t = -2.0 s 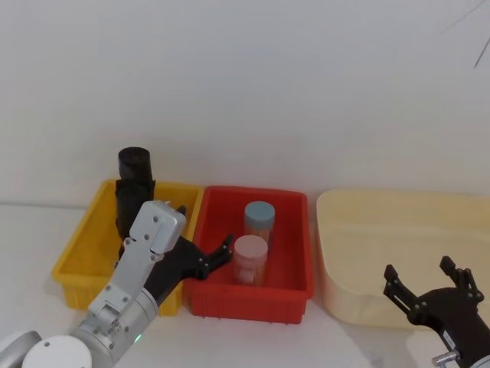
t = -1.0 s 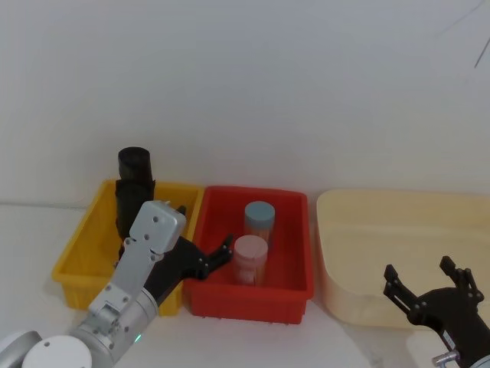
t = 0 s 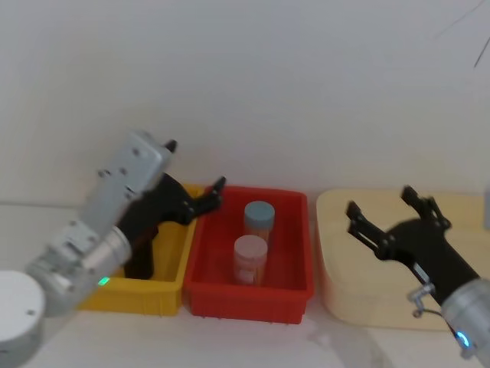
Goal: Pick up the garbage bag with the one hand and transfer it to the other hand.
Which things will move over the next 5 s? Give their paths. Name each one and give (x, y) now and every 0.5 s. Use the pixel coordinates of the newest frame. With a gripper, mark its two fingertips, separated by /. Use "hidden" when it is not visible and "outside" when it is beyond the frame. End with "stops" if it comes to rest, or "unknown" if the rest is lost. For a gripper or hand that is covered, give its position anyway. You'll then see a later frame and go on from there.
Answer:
left gripper: (173, 143)/(223, 180) (141, 154)/(190, 191) (109, 164)/(158, 202) (77, 175)/(126, 212) (73, 187)/(122, 215) (95, 199)/(139, 231) (110, 197)/(149, 225) (122, 192)/(157, 215) (125, 192)/(159, 214) (126, 192)/(156, 211) (129, 194)/(150, 209)
right gripper: (352, 206)/(407, 191) (310, 215)/(361, 196) (267, 224)/(314, 202) (225, 232)/(268, 207) (233, 245)/(275, 220) (237, 248)/(278, 228) (236, 251)/(278, 230) (233, 254)/(273, 233) (231, 255)/(269, 234) (231, 253)/(264, 233) (232, 251)/(260, 234)

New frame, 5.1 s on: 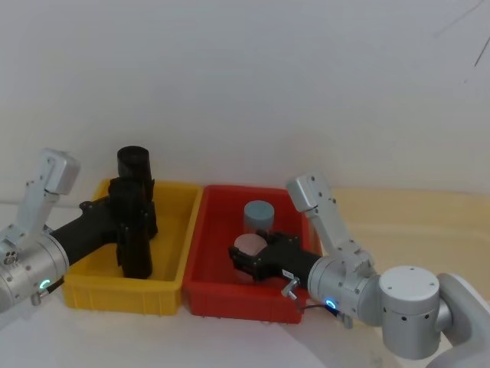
black garbage bag roll: (132, 228) (132, 214) (142, 156) (204, 117) (266, 79) (330, 62) (359, 68) (367, 70) stops
toothpick jar with pink lid: (250, 259) (251, 246) (265, 201) (333, 188) (402, 174) (444, 195) (409, 255) (379, 254) (381, 259) stops
left gripper: (130, 195)/(149, 209) (130, 181)/(150, 195) (139, 124)/(162, 138) (202, 84)/(223, 98) (264, 45)/(285, 59) (329, 25)/(349, 40) (360, 31)/(380, 45) (368, 31)/(389, 46) stops
right gripper: (232, 251)/(260, 234) (234, 239)/(262, 221) (248, 191)/(277, 172) (314, 177)/(348, 158) (381, 163)/(418, 145) (428, 165)/(470, 149) (430, 179)/(480, 163) (413, 169)/(468, 148) (383, 143)/(436, 115) (361, 126)/(412, 95) (351, 117)/(399, 90)

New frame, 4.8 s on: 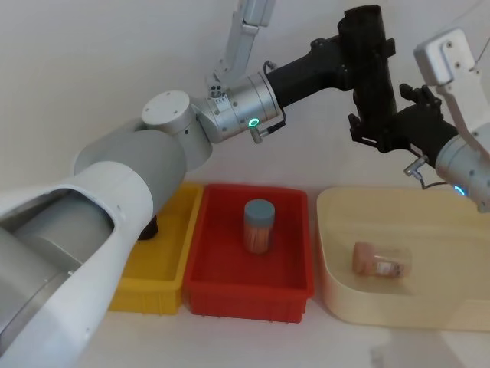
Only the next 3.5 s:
black garbage bag roll: (370, 71) (370, 71) (375, 70) (381, 70) (387, 70) (423, 148) (459, 227) (480, 274)
left gripper: (371, 32)/(392, 47) (371, 32)/(392, 47) (369, 31)/(395, 49) (368, 30)/(397, 52) stops
right gripper: (353, 120)/(404, 90) (348, 114)/(391, 90) (355, 112)/(394, 90) (362, 110)/(396, 90) (369, 107)/(399, 90) (402, 119)/(434, 103) (436, 130)/(469, 116) (456, 136)/(488, 124)

